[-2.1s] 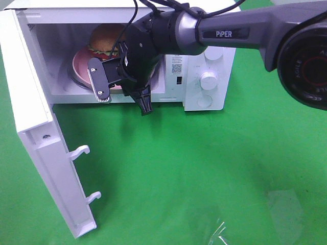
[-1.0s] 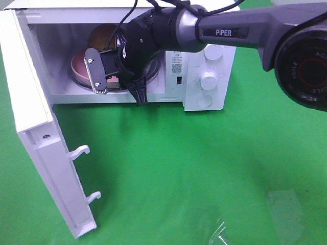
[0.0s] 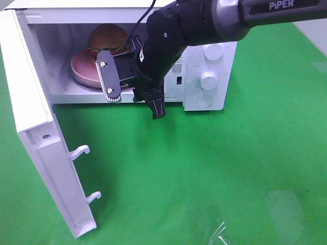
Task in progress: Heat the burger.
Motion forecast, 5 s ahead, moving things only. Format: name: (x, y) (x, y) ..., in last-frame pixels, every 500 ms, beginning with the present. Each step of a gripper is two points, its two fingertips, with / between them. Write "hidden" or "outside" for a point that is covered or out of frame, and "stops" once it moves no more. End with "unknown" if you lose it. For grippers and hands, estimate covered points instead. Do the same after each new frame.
right gripper: (137, 98)/(135, 82) (152, 105)/(151, 90) (170, 109)/(168, 95) (218, 125)/(216, 110) (261, 146)/(263, 127) (283, 156)/(287, 136) outside outside outside outside outside

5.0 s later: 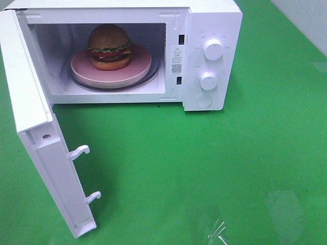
white microwave door: (41, 117) (41, 117) (41, 117) (41, 117) (41, 117) (41, 117) (41, 117) (47, 115) (75, 102) (95, 85) (102, 73)
left gripper: outside outside outside outside outside outside outside outside (46, 98)/(49, 102) (79, 84)/(82, 89) (117, 70)/(120, 73)

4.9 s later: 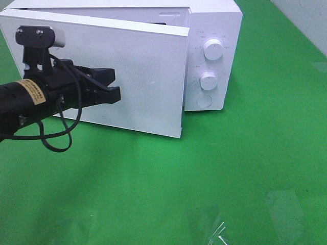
white microwave door: (101, 75) (103, 67) (104, 64) stops
left gripper: (111, 72)/(114, 76) (139, 60)/(142, 63) (158, 58)/(161, 61) (154, 61)/(158, 64) (156, 80)/(160, 83) (164, 122)/(169, 126) (107, 104)/(112, 108) (62, 89)/(66, 93) outside outside outside

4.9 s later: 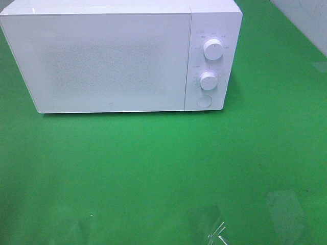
right gripper: outside outside outside outside outside outside outside outside outside (309, 62)/(326, 62) (302, 71)/(323, 73)

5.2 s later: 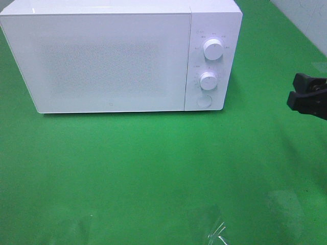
right gripper: (297, 77)/(321, 81) (261, 84)/(288, 88) (225, 90)/(254, 95) (215, 92)/(243, 96) (210, 91)/(237, 94) (204, 83)/(230, 85) (196, 78)/(222, 80) (192, 78)/(221, 79) (191, 80)/(221, 81) (194, 79)/(219, 81) (197, 79)/(217, 80)

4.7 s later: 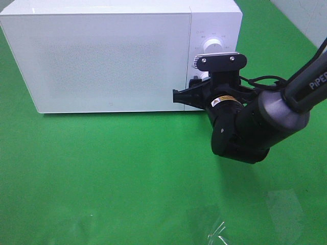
right gripper: (195, 79)/(219, 80) (199, 79)/(217, 80) (202, 73)/(215, 86) (206, 73)/(209, 89) (207, 72)/(208, 89) (204, 71)/(205, 91) (194, 66)/(196, 97) (193, 69)/(193, 100) (192, 73)/(191, 104) (218, 107)/(227, 110) outside

